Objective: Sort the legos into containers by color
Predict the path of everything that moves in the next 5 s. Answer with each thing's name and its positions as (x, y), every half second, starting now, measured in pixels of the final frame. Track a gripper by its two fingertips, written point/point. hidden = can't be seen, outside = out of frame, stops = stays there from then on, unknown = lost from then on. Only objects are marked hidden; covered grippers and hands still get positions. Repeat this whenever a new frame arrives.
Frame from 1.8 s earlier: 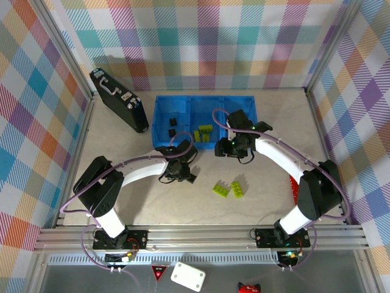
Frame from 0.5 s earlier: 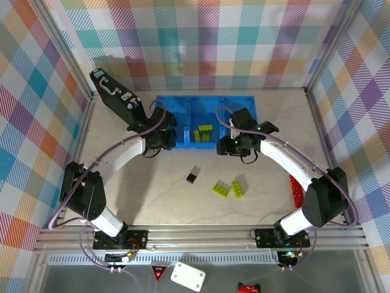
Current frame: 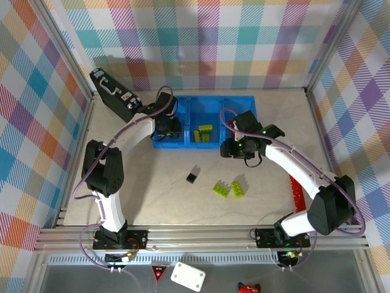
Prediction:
lime green lego brick: (237, 189) (237, 189) (237, 189) (237, 189) (237, 189) (237, 189) (237, 189) (236, 188) (233, 184) (230, 180) (224, 172)
robot's left gripper: (172, 131)/(177, 131) (175, 129)/(180, 128) (175, 132)/(181, 130) (173, 127)/(179, 125) (165, 130)/(171, 128) (164, 144)/(170, 142) (164, 146)/(170, 145) (164, 146)/(170, 145) (165, 146)/(171, 144) (164, 146)/(170, 144) (159, 160)/(165, 159)
robot's right gripper: (223, 153)/(235, 154) (228, 155)/(240, 155) (234, 157)/(246, 157) (235, 160)/(247, 161) (235, 170)/(247, 170) (234, 181)/(245, 180) (233, 190)/(243, 189) (232, 191)/(241, 190) (233, 191)/(240, 190) (232, 188)/(238, 187) (222, 173)/(228, 172)

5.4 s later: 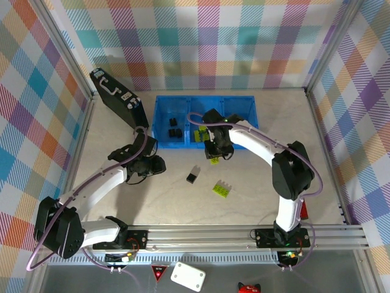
lime green lego brick: (213, 156) (207, 139) (210, 129) (212, 132) (215, 135) stops
robot's left gripper: (156, 170)/(162, 168) (154, 170)/(160, 168) (151, 171)/(158, 169) (151, 171)/(157, 169) (151, 171)/(158, 169) (152, 172)/(159, 170) (165, 167)/(172, 166) (184, 167)/(191, 167) (191, 170)/(199, 175) (187, 174)/(196, 179) (186, 176)/(194, 180)
robot's right gripper: (210, 157)/(217, 156) (203, 139)/(209, 138) (209, 127)/(215, 126) (211, 130)/(217, 130) (211, 135)/(219, 134) (211, 128)/(220, 128) (219, 129)/(230, 129) (237, 143)/(248, 143) (251, 157)/(263, 159) stops

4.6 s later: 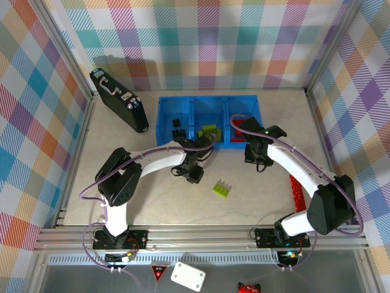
small black lego brick: (191, 178) (191, 178) hidden hidden hidden hidden hidden hidden (167, 134) hidden hidden
robot's left gripper: (186, 174)/(195, 179) (186, 177)/(193, 181) (187, 177)/(193, 180) (184, 168)/(189, 170) (171, 146)/(177, 148) (168, 129)/(174, 130) (169, 129)/(175, 130) (166, 132)/(172, 133) (165, 133)/(173, 135) (167, 133)/(175, 135) (167, 136)/(175, 136)
robot's right gripper: (253, 159)/(264, 160) (252, 159)/(263, 161) (252, 160)/(263, 161) (251, 160)/(262, 161) (250, 160)/(261, 161) (252, 160)/(263, 162) (253, 163)/(264, 164) (253, 163)/(264, 164) (252, 163)/(263, 164) (243, 166)/(253, 167) (229, 179)/(239, 177)

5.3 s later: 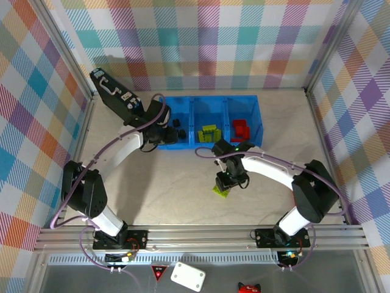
lime green lego brick: (221, 190) (221, 190) (221, 190) (220, 190) (218, 189) (213, 177) (208, 160) (208, 131) (207, 119) (206, 122) (206, 123)
robot's left gripper: (165, 139)/(173, 138) (161, 141)/(170, 140) (160, 141)/(169, 140) (160, 141)/(169, 140) (160, 142)/(168, 141) (157, 144)/(165, 143) (151, 160)/(160, 159) (148, 164)/(157, 162) (147, 165)/(155, 163) (143, 167)/(152, 165) (142, 168)/(151, 166)
robot's right gripper: (223, 189)/(233, 184) (219, 195)/(228, 189) (219, 196)/(227, 190) (218, 195)/(225, 190) (217, 194)/(223, 190) (211, 186)/(218, 183) (204, 163)/(211, 161) (205, 131)/(211, 131) (204, 120)/(210, 120) stops

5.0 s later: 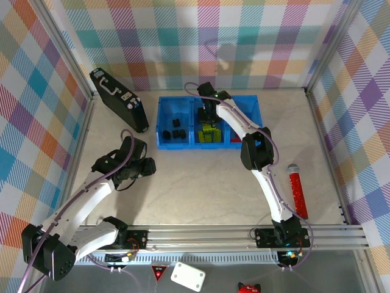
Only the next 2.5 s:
robot's left gripper: (142, 168)/(151, 166) (137, 168)/(148, 166) (121, 163)/(143, 158) (107, 160)/(129, 155) (116, 149)/(137, 145) (123, 144)/(144, 142)
robot's right gripper: (203, 121)/(211, 120) (210, 107)/(224, 106) (245, 129)/(267, 129) (261, 150)/(282, 152) (260, 142)/(281, 143) (259, 141)/(280, 142)

